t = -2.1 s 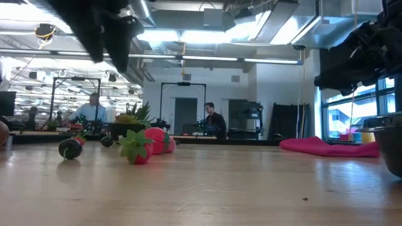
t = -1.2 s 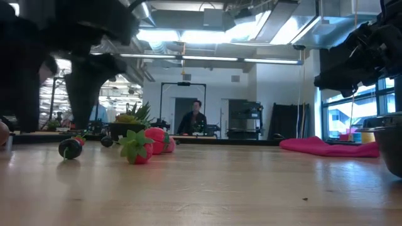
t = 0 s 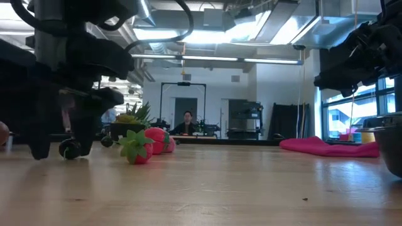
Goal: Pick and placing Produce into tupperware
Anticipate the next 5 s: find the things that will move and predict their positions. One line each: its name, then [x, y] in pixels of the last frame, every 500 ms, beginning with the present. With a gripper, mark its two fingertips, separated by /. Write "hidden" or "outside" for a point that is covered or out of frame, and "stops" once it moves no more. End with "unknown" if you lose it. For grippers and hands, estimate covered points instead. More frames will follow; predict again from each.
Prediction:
dark toy berry: [70, 149] [70, 149] [69, 149] [70, 150] [91, 127] [154, 88] hidden hidden hidden hidden hidden
robot's left gripper: [83, 156]/[43, 159] [85, 156]/[46, 160] [79, 156]/[52, 159] [77, 164]/[59, 165] [93, 141]/[79, 141] [191, 76]/[189, 72] [283, 35]/[285, 26] outside outside [334, 62]/[335, 59] [243, 19]/[243, 18]

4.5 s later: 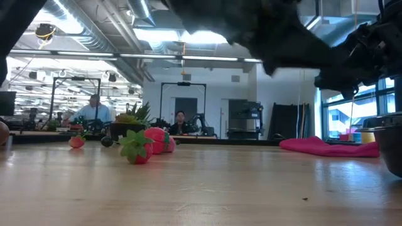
robot's left gripper: [334, 62]/[335, 59] [243, 19]/[243, 18] [194, 62]/[193, 60] [193, 69]/[191, 63] [188, 72]/[183, 61] [163, 77]/[137, 68] [155, 101]/[110, 108] [161, 105]/[116, 115] [161, 144]/[113, 158] [158, 156]/[112, 168] [158, 156]/[113, 168]

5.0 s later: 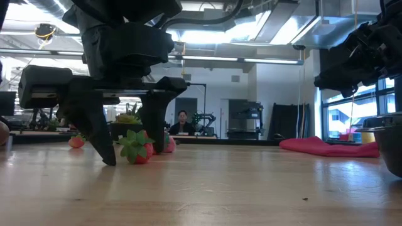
toy strawberry with green leaves: [137, 148] [137, 148] [134, 149] [139, 142] [178, 108] [209, 80] hidden hidden hidden hidden hidden
robot's left gripper: [158, 156]/[113, 168] [157, 157]/[113, 169] [150, 159]/[117, 168] [147, 160]/[123, 166] [159, 152]/[140, 158] [240, 63]/[235, 62] outside outside outside outside outside

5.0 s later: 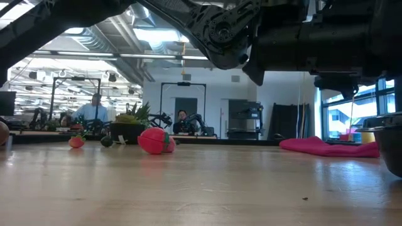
robot's left gripper: outside outside outside outside outside [284, 27]/[283, 14] [210, 16]/[211, 8] [174, 69]/[174, 65] [158, 94]/[158, 92] [157, 93]/[155, 89] [160, 111]/[152, 110]
robot's right gripper: [319, 77]/[314, 85] [334, 59]/[328, 79] [390, 28]/[376, 56] [386, 32]/[373, 59] [385, 32]/[373, 59] [354, 45]/[341, 67] [353, 44]/[339, 65] [354, 47]/[336, 64] [342, 52]/[328, 67] stops

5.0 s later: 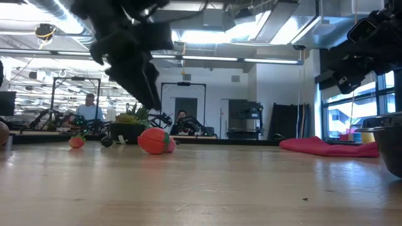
large red plastic fruit: [154, 141] [153, 141] [152, 141] [157, 135] [166, 126] [192, 97] [230, 54] [255, 24] [262, 4] stops
robot's left gripper: [160, 111]/[152, 110] [158, 146]/[146, 153] [162, 146]/[153, 152] [161, 147]/[153, 151] [163, 145]/[156, 149] [230, 80]/[228, 79] [260, 35]/[262, 34] [264, 26]/[266, 24] [271, 3]/[275, 0] stops
robot's right gripper: [342, 52]/[328, 67] [338, 54]/[325, 68] [338, 54]/[325, 68] [338, 54]/[325, 68] [338, 53]/[326, 69] [321, 47]/[316, 65] [317, 31]/[310, 51] [308, 23]/[296, 62] [302, 7]/[286, 48] outside/[256, 26] outside/[236, 14]

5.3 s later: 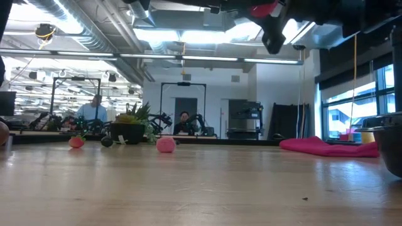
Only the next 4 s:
large red plastic fruit: [264, 3] [265, 1] [266, 1] [273, 3] [294, 17] hidden hidden hidden hidden
robot's left gripper: [270, 1]/outside [270, 1]/outside [270, 2]/[274, 1] [268, 0]/[274, 1] outside/[256, 2] outside [245, 1]/[249, 4] stops
robot's right gripper: outside/[238, 9] outside/[240, 3] outside/[240, 2] outside/[243, 2] outside/[260, 17] outside outside outside outside

